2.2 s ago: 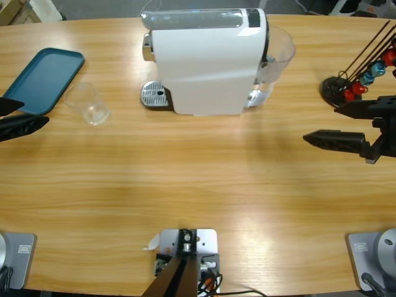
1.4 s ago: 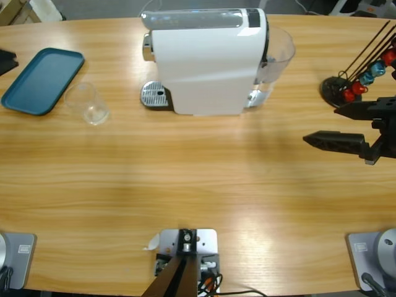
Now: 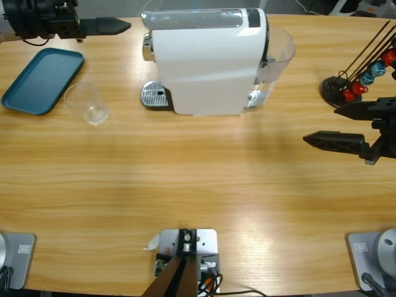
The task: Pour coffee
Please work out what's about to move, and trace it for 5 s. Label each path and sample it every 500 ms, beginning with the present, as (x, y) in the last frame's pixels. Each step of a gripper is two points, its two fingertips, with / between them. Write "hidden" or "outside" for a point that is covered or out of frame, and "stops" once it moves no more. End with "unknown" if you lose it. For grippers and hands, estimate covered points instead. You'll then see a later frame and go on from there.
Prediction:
silver coffee machine lever: (192, 19) (192, 19) (192, 19) (192, 19) (209, 15) (238, 7) stops
robot's left gripper: (115, 21)/outside (126, 19)/outside (128, 12)/(126, 2) (132, 16)/(132, 16) (130, 8)/(130, 8) outside outside outside outside outside outside
robot's right gripper: (323, 140)/(350, 114) (324, 140)/(350, 114) (326, 138)/(349, 116) (326, 137)/(348, 116) (326, 137)/(348, 116) (327, 137)/(348, 116) (327, 136)/(349, 116) (346, 118)/(375, 100) outside outside outside

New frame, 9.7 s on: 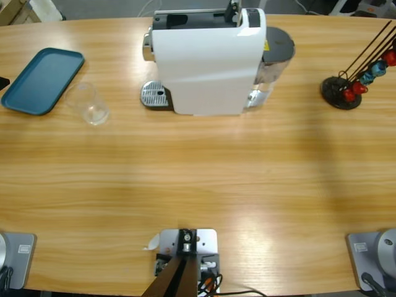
purple coffee capsule: (395, 43) hidden hidden hidden hidden hidden (171, 3) (168, 6) (167, 8) (168, 12) (175, 11)
robot's right gripper: outside outside outside outside (167, 22)/(167, 22) outside outside outside outside outside (180, 6)/(180, 6)

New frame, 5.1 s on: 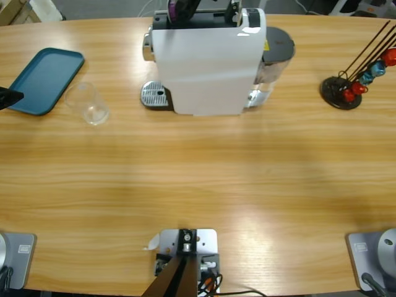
silver coffee machine lever: (238, 7) (238, 7) (238, 7) (238, 7) (238, 7) (238, 7) (237, 7) (237, 7) (233, 7) (228, 7) (225, 7)
robot's right gripper: (183, 3)/(183, 3) (181, 28)/outside (174, 11)/outside outside outside outside outside outside outside outside outside

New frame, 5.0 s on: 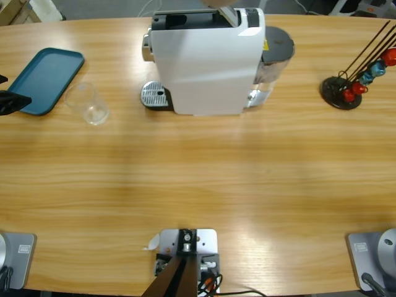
silver coffee machine lever: (225, 7) (212, 5) (202, 8) (197, 11) (198, 11) (196, 13) (192, 18) stops
robot's left gripper: outside outside outside outside outside outside outside outside outside outside/(3, 104) outside/(2, 100)
robot's right gripper: outside outside outside outside outside (161, 5)/(161, 5) (160, 13)/(160, 13) (156, 24)/(156, 24) (144, 41)/(174, 2) outside (289, 133)/(327, 92)

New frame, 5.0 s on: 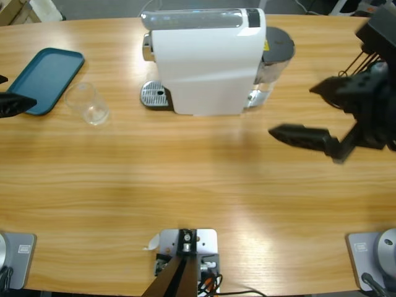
clear cup: (87, 103) (87, 103) (87, 103) (93, 106) (100, 109) stops
robot's left gripper: outside/(2, 100) (33, 82)/(65, 93) (31, 84)/(68, 92) (55, 89)/(89, 98) (52, 85)/(86, 95) (65, 107)/(96, 123) (53, 89)/(87, 104) (64, 93)/(98, 107) (72, 90)/(106, 103) (76, 100)/(107, 111) (84, 103)/(101, 109)
robot's right gripper: (289, 133)/(327, 92) (300, 153)/(333, 116) (299, 152)/(331, 117) (299, 149)/(330, 114) (297, 155)/(328, 119) (296, 160)/(324, 122) (294, 162)/(322, 124) (293, 164)/(321, 125) (293, 164)/(320, 125) (292, 165)/(319, 126) (290, 166)/(317, 126)

